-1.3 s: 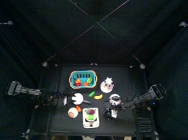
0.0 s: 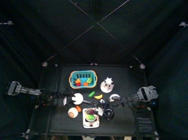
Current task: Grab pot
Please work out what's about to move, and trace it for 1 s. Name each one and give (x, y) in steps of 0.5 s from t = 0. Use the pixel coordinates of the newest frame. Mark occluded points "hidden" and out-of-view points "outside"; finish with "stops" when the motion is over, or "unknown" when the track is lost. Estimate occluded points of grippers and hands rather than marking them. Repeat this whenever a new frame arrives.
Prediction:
green and yellow toy corn: (90, 117) (94, 117) (95, 116)

